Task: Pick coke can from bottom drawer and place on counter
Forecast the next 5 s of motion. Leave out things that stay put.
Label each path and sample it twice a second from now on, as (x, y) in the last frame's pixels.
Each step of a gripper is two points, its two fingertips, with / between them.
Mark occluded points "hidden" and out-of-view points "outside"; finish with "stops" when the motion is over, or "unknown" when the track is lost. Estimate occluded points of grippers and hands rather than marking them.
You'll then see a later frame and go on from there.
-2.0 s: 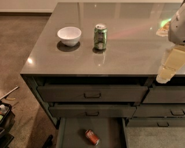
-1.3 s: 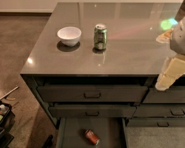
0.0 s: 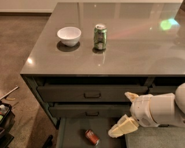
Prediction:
robot gripper: (125, 93)/(110, 134) (128, 99)/(110, 140) (130, 108)/(110, 142) (130, 107)/(111, 136) (128, 107)/(108, 133) (125, 109)/(104, 132) (119, 112)/(100, 132) (114, 120)/(96, 138) (111, 123)/(95, 140) (110, 123)/(94, 142) (106, 122)/(91, 141)

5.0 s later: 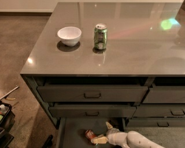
robot gripper: (106, 122)/(91, 141) (101, 123)/(86, 142) (101, 124)/(86, 143) (100, 124)/(85, 143) (99, 125)/(84, 143) (98, 126)/(83, 143) (98, 127)/(83, 144) (98, 128)/(83, 145) (99, 129)/(84, 145) (96, 132)/(86, 142) (95, 133)/(87, 140)

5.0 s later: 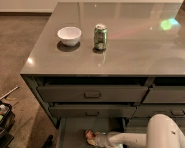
red coke can: (92, 137) (92, 137) (101, 133) (114, 128) (124, 125) (125, 125) (130, 125) (135, 124) (141, 123) (141, 118) (139, 105)
robot gripper: (95, 133)/(87, 140) (95, 133)/(88, 140) (104, 129)/(97, 136) (117, 124)/(110, 131) (126, 120)/(120, 129) (127, 120)/(121, 129) (133, 119)/(126, 129) (138, 118)/(131, 129) (143, 116)/(136, 129) (142, 110)/(135, 124) (138, 95)/(134, 114)

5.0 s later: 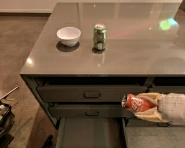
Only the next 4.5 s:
red coke can: (139, 105) (143, 90) (144, 84) (141, 73) (132, 56) (120, 51) (116, 49) (116, 50) (115, 50) (117, 51)
robot gripper: (138, 95)/(134, 114) (141, 80)/(137, 100) (142, 74)/(138, 94) (139, 64)/(137, 83) (130, 46)/(130, 64) (119, 42)/(119, 58) (114, 41)/(115, 56) (115, 41)/(115, 56) (114, 41)/(114, 56) (116, 34)/(120, 64)

